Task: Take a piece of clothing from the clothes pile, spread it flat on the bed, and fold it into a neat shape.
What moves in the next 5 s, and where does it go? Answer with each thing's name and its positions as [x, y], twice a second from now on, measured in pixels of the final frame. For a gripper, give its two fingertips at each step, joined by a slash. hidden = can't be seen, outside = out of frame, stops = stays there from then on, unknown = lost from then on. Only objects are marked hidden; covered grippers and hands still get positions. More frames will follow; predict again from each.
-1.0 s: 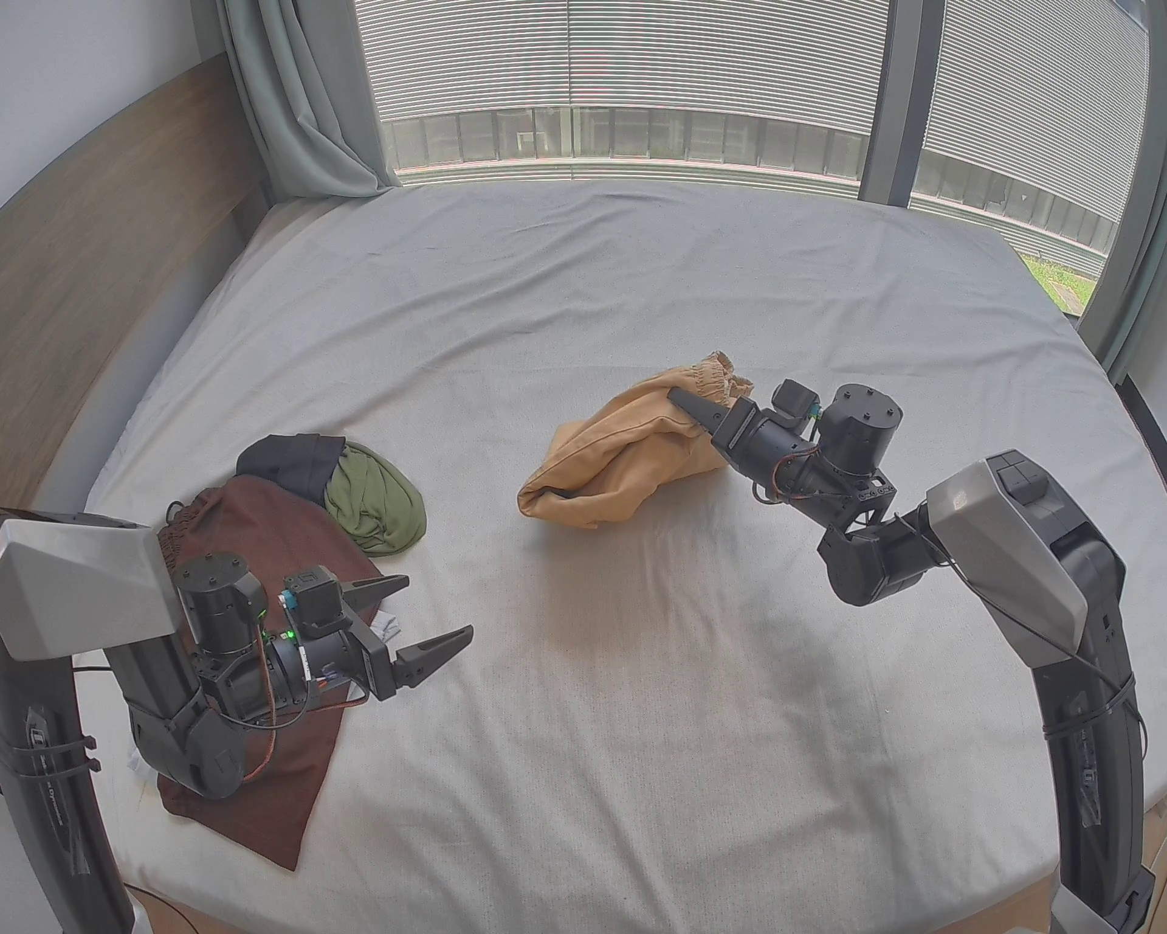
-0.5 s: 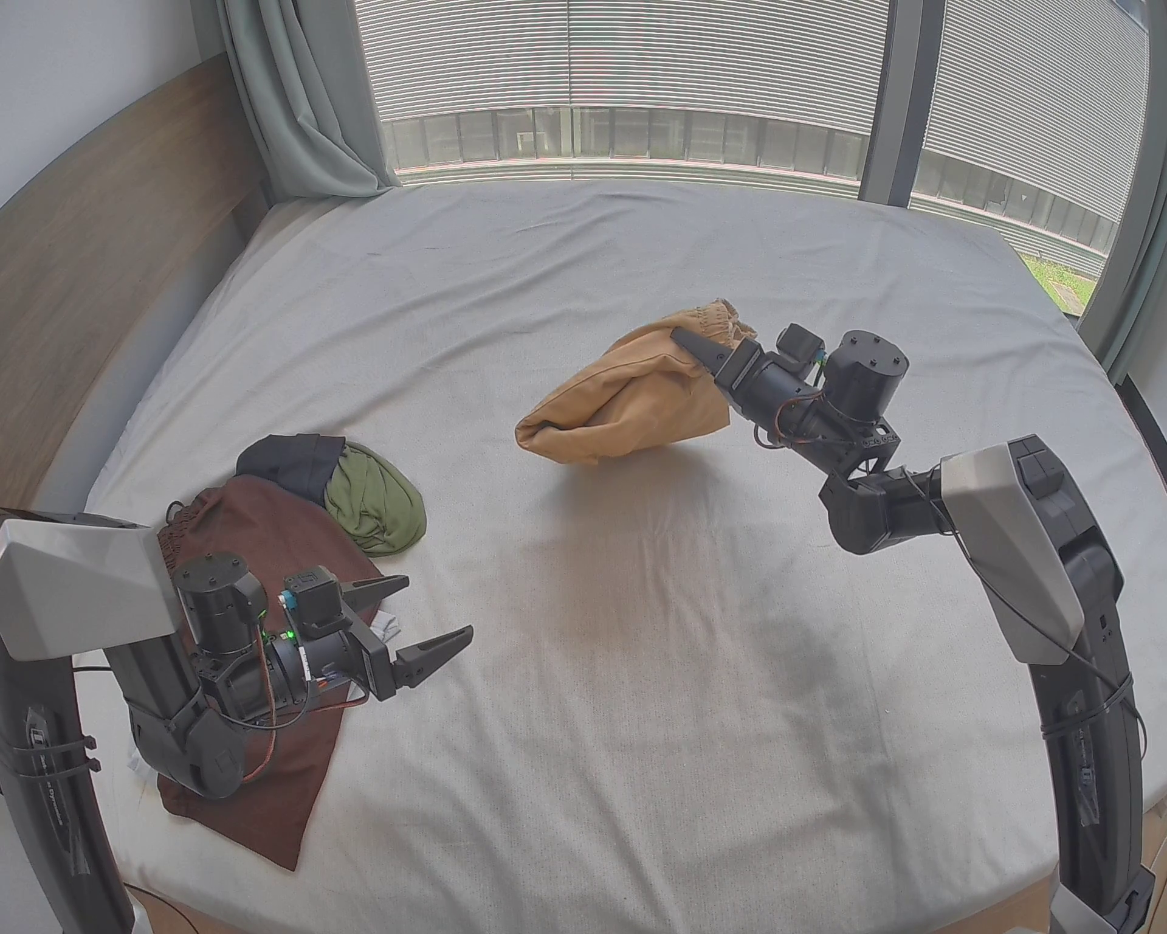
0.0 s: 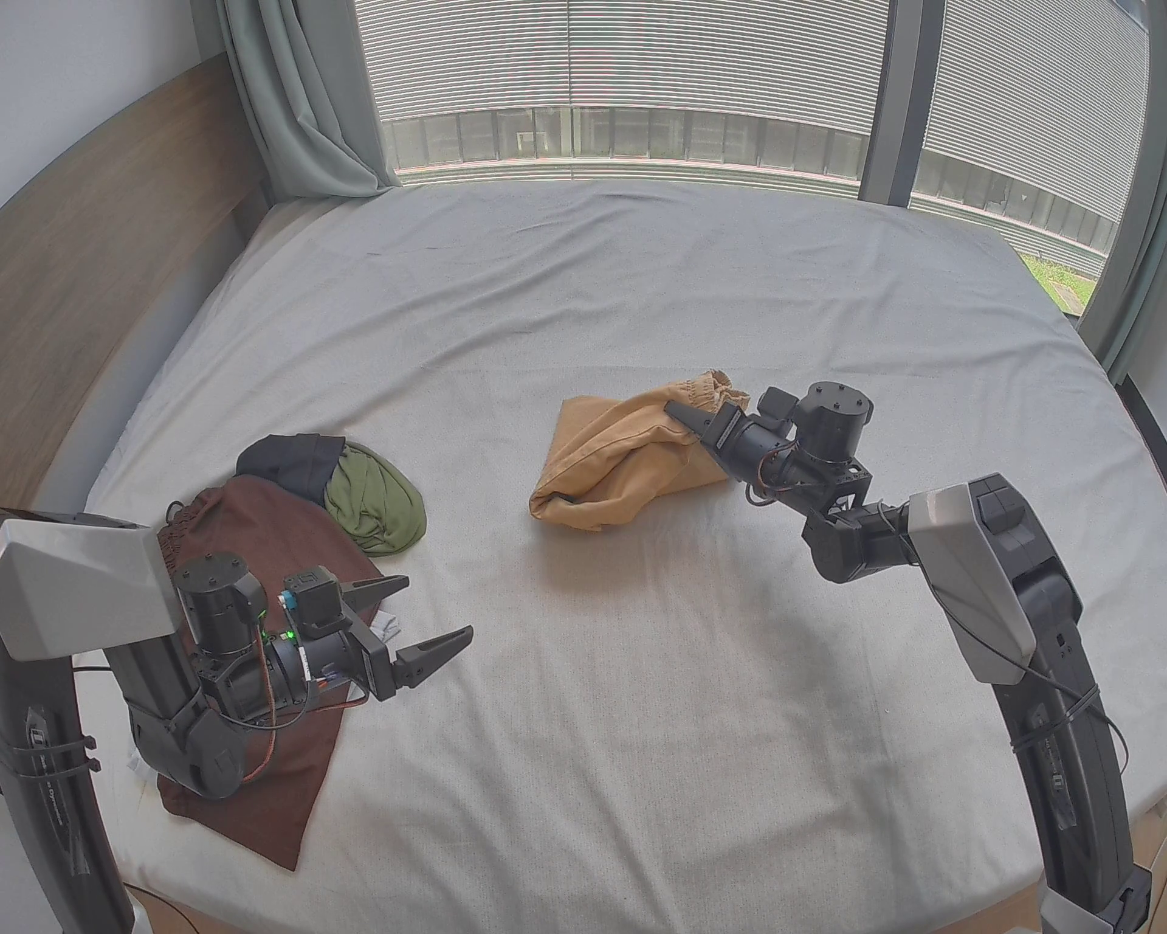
tan shorts: [631, 454] [632, 471] [639, 485] [641, 488] stops
robot's left gripper: [409, 584]/[469, 633] [409, 584]/[469, 634] [410, 584]/[471, 634] [412, 584]/[473, 635] [413, 582]/[474, 634] [412, 577]/[474, 629] [412, 577]/[473, 629] [419, 579]/[481, 632] [420, 572]/[483, 628] [446, 571]/[511, 647] [430, 608]/[500, 751]
robot's right gripper: [670, 406]/[676, 413] [679, 447]/[686, 452] [688, 505]/[695, 510] [687, 509]/[706, 523] [717, 479]/[757, 509] [725, 416]/[764, 448] [677, 449]/[719, 477] [671, 478]/[714, 503] [705, 441]/[749, 470] [760, 421]/[813, 435] [924, 442]/[965, 437]

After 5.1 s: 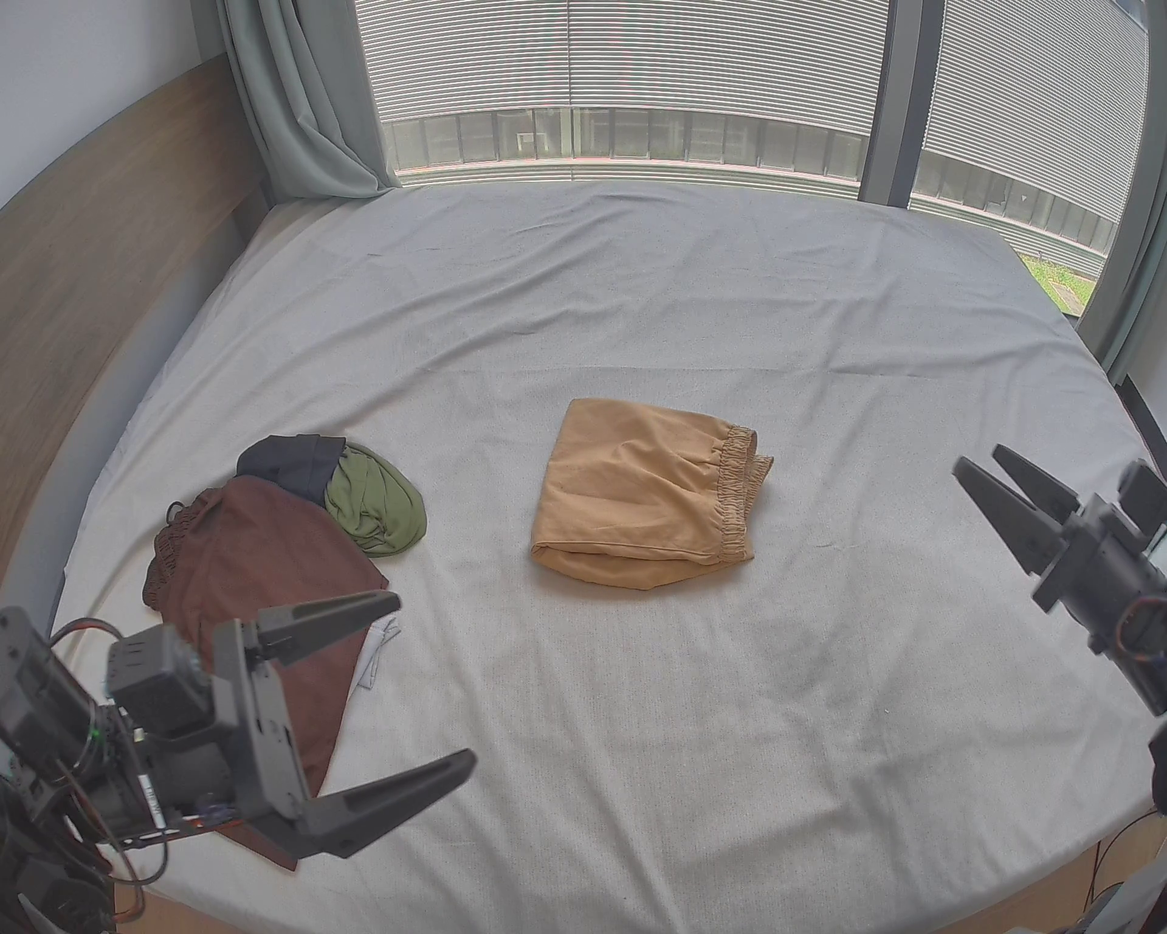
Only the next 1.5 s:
robot's left gripper: [393, 605]/[465, 758] [218, 606]/[287, 739] [142, 750]/[218, 859] [76, 778]/[163, 847]
robot's right gripper: [964, 463]/[1000, 449] [1096, 600]/[1122, 548] [1096, 763]/[1148, 702] [1109, 771]/outside

